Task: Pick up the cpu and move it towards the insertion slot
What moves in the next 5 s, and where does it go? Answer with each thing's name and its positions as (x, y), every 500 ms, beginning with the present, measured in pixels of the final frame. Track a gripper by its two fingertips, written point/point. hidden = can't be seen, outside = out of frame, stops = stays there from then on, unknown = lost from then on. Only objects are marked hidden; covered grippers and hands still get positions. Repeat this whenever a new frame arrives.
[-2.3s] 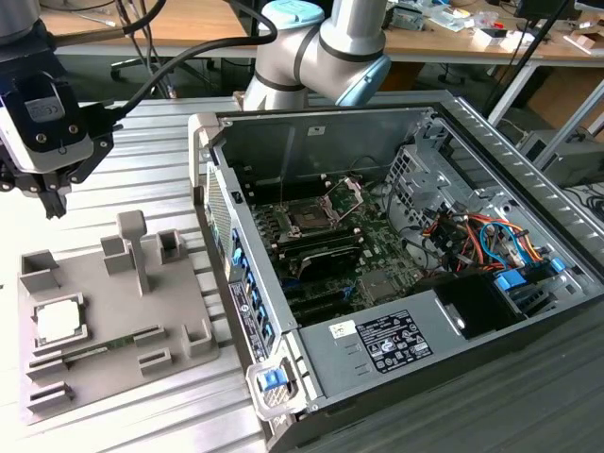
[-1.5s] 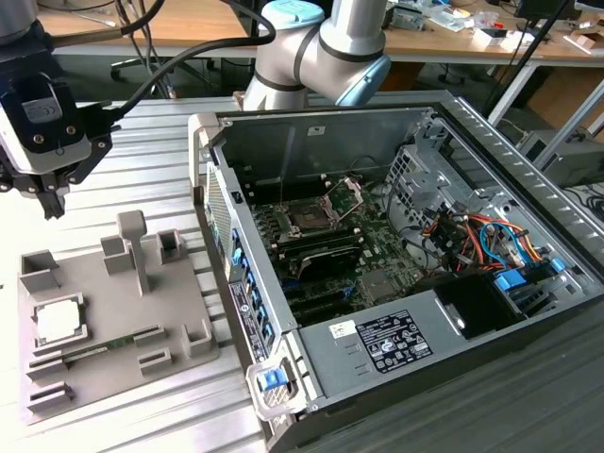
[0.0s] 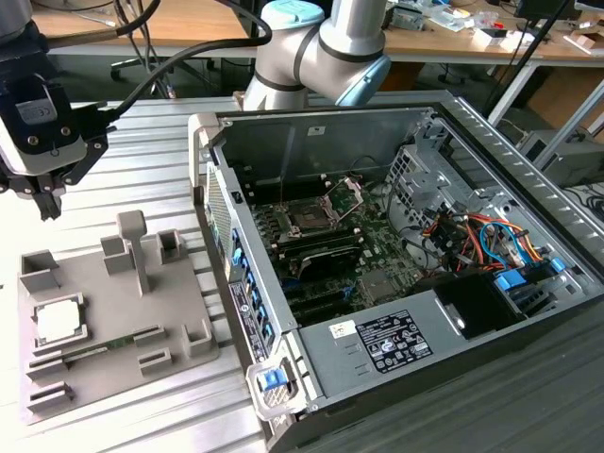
gripper: (51, 209)/(50, 209) (48, 210)/(48, 210) (46, 210)/(46, 210) (44, 211)/(43, 211) (40, 211)/(40, 211) (36, 212)/(36, 212) (31, 213)/(31, 213) (27, 213)/(26, 214) (28, 216)/(27, 216) stops

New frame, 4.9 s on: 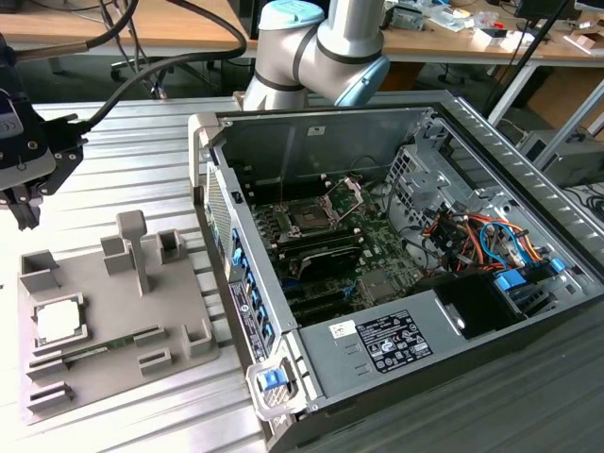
gripper: (29, 218)/(28, 218) (30, 220)/(29, 220) (32, 227)/(32, 227) (34, 230)/(33, 231) (34, 231)/(34, 231) (35, 231)/(34, 231) (35, 233)/(35, 233) (36, 234)/(35, 234) (36, 235)/(36, 235) (37, 235)/(36, 236) (37, 243)/(37, 243)

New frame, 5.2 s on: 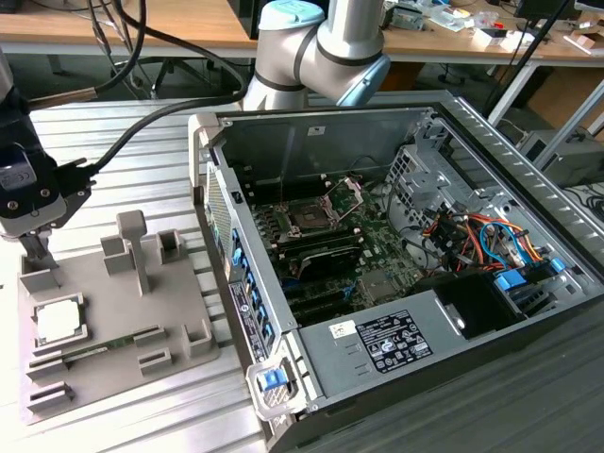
gripper: (38, 249)/(37, 249) (38, 250)/(37, 250) (38, 251)/(38, 252) (39, 253)/(38, 253) (39, 254)/(38, 254) (39, 255)/(39, 256) (40, 257)/(39, 257) (40, 258)/(39, 258) stops

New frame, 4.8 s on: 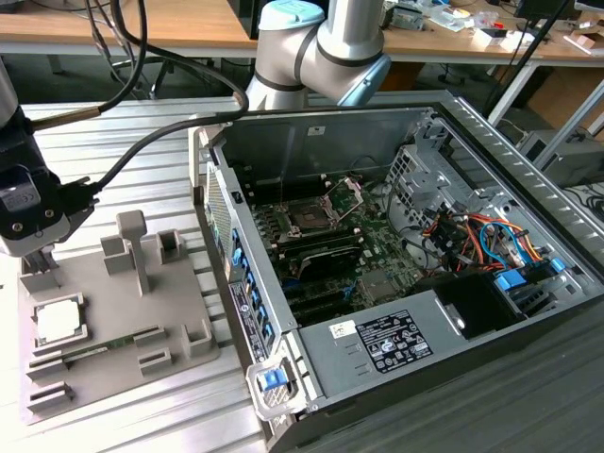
gripper: (41, 262)/(40, 262) (41, 263)/(40, 263) (41, 265)/(41, 265) (42, 266)/(41, 267) (42, 269)/(41, 269) (42, 271)/(42, 272) (43, 273)/(42, 273) stops

